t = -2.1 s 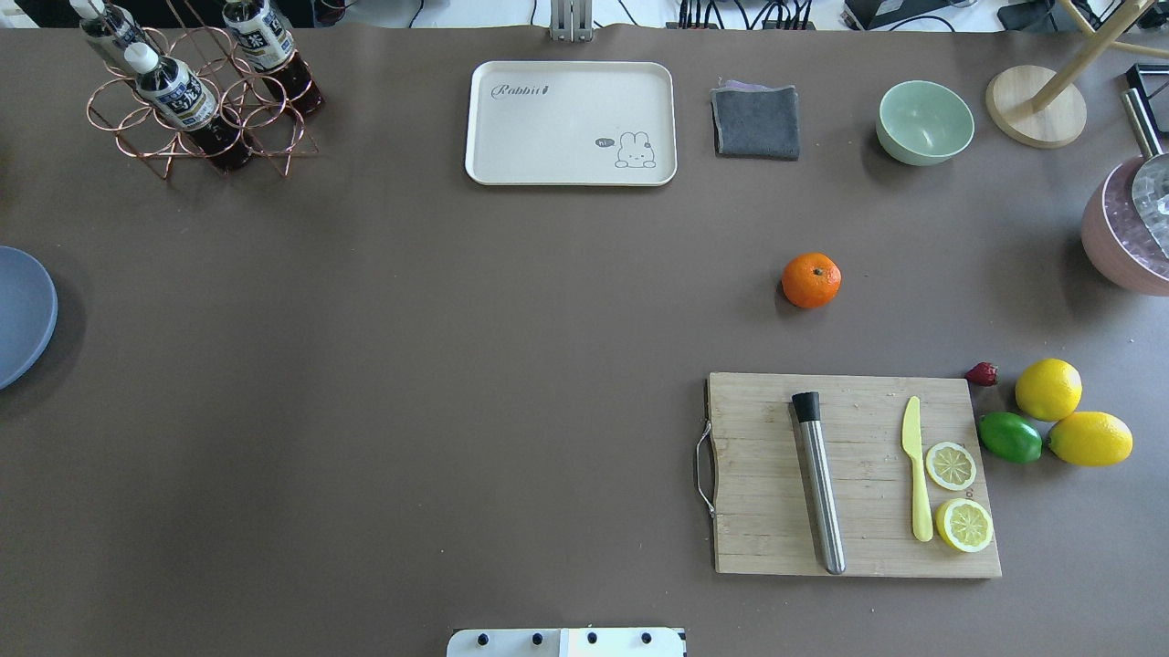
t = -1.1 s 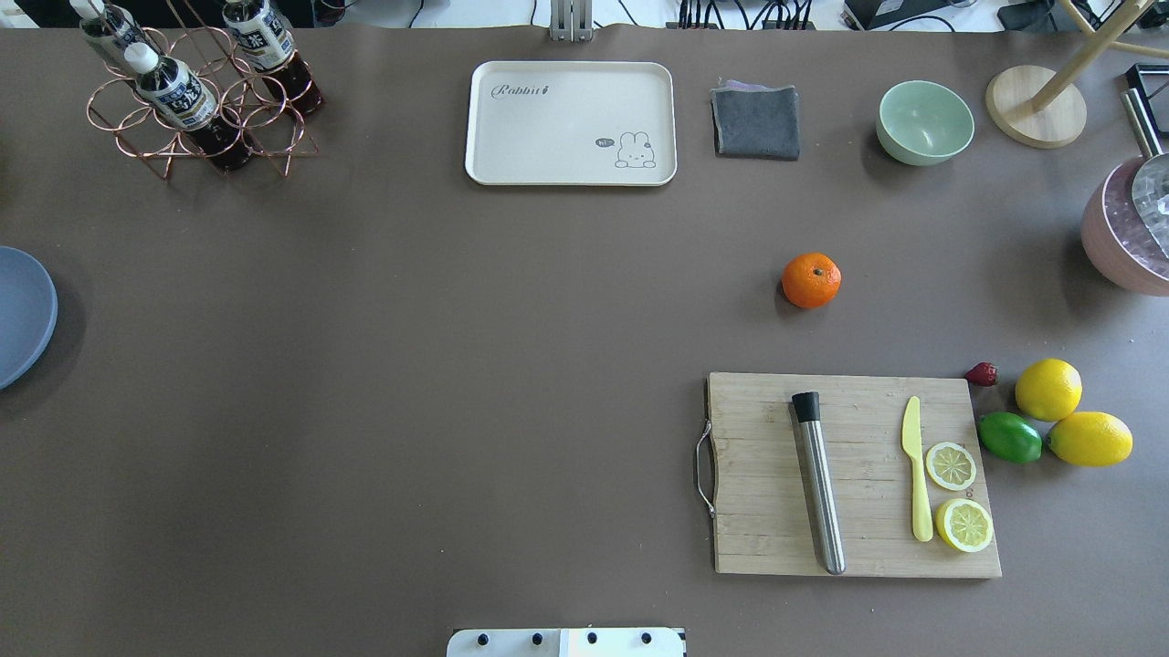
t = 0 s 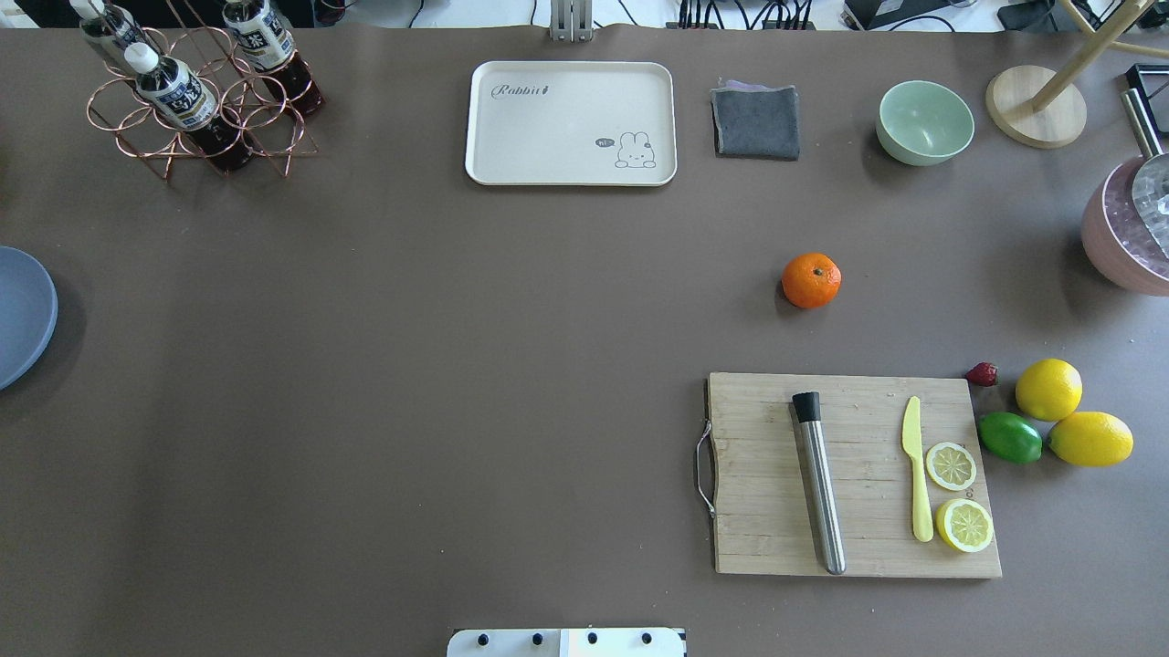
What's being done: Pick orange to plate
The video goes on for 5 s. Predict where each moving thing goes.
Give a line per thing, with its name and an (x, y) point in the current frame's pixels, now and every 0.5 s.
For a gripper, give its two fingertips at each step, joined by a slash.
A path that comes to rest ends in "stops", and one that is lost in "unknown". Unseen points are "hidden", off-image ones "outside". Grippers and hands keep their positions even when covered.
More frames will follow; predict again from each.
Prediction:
blue plate: (0, 321) (0, 321) (0, 321) (0, 321) (0, 325) (0, 363) (25, 324) (50, 283) (139, 273) (397, 299) (547, 369)
robot's left gripper: outside outside outside outside outside outside outside outside (99, 270)/(102, 269) (329, 300)/(332, 299) (476, 384)/(479, 383)
robot's right gripper: outside outside outside outside outside outside outside outside (1146, 181)/outside (1082, 191)/(1158, 192) (1007, 212)/(1082, 217)

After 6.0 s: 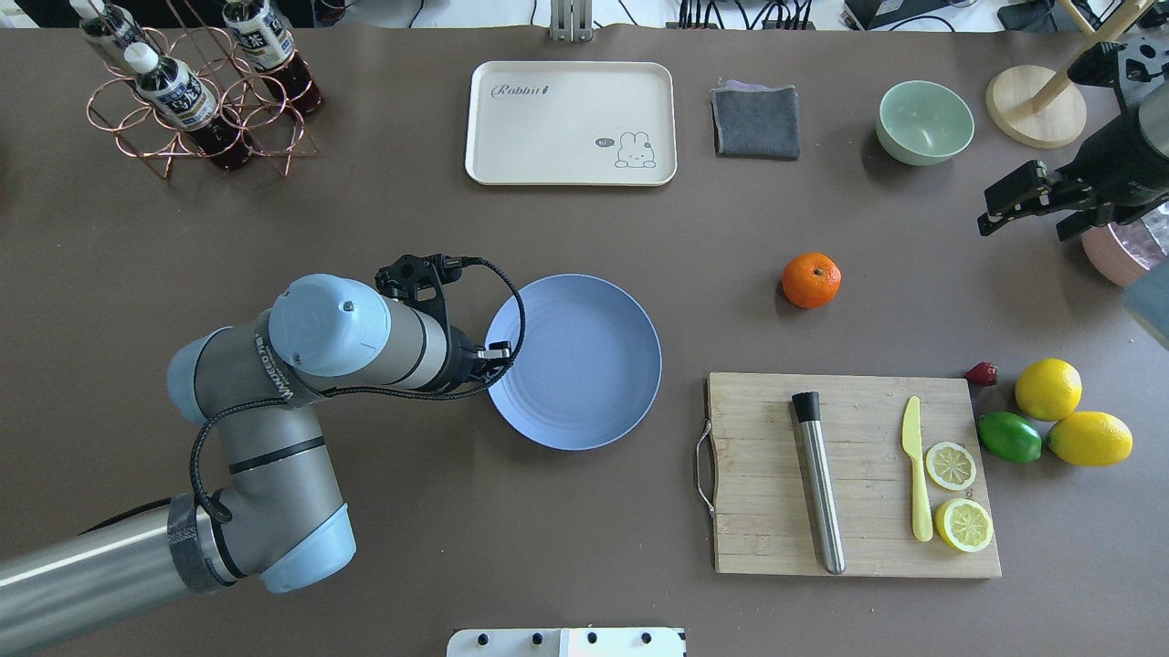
orange: (811, 279) (811, 279) (811, 279) (811, 279) (811, 279) (806, 276) (798, 269) (702, 308) (623, 356) (580, 358) (574, 354)
robot's left gripper: (495, 375)/(498, 375) (486, 359)/(524, 351) (428, 300)/(492, 288) (347, 231)/(411, 237) (290, 184)/(357, 190) (265, 168)/(331, 171) (239, 150)/(305, 158) (141, 118)/(206, 132) (45, 98)/(109, 119) outside/(53, 117) outside
robot's right gripper: (983, 229)/(1057, 233) (971, 233)/(1044, 237) (888, 237)/(961, 243) (816, 252)/(885, 257) (789, 273)/(852, 278) (782, 279)/(839, 283) (763, 258)/(815, 262) (674, 296)/(729, 305) (584, 361)/(639, 369) (550, 361)/(604, 367) (553, 353)/(606, 360)

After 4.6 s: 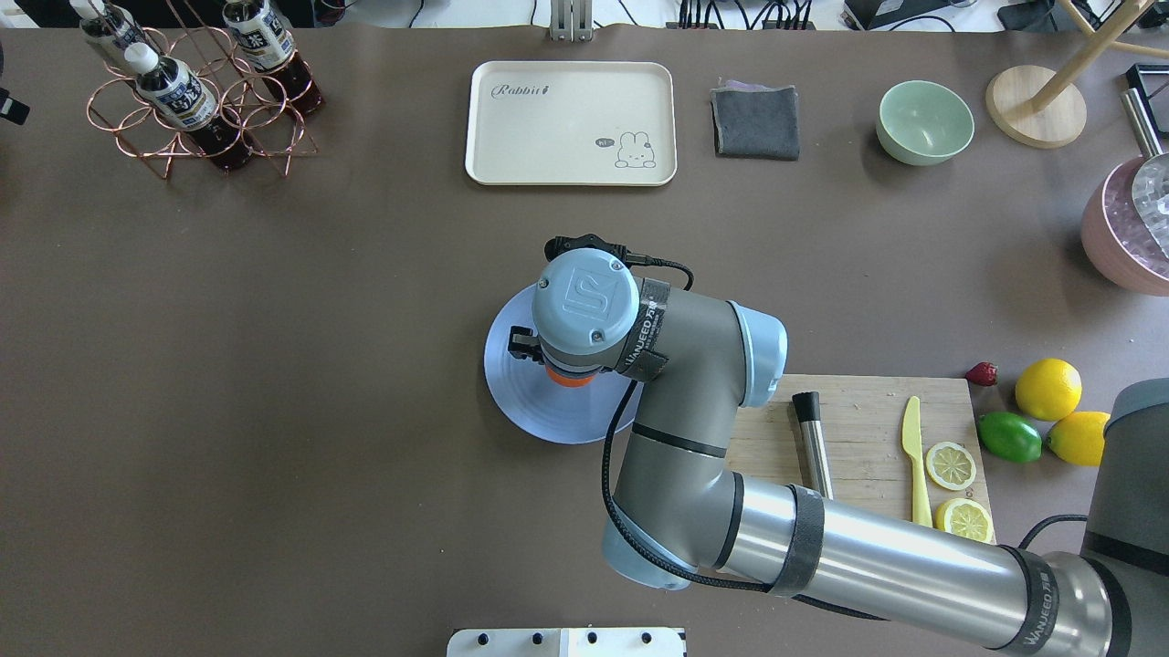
robot's left gripper: outside/(35, 122) outside outside outside outside outside outside outside stops
robot's right gripper: (549, 358)/(603, 365) (554, 352)/(606, 360) (551, 320)/(619, 337) (726, 226)/(802, 243) (1060, 164)/(1148, 164) outside outside outside outside stops

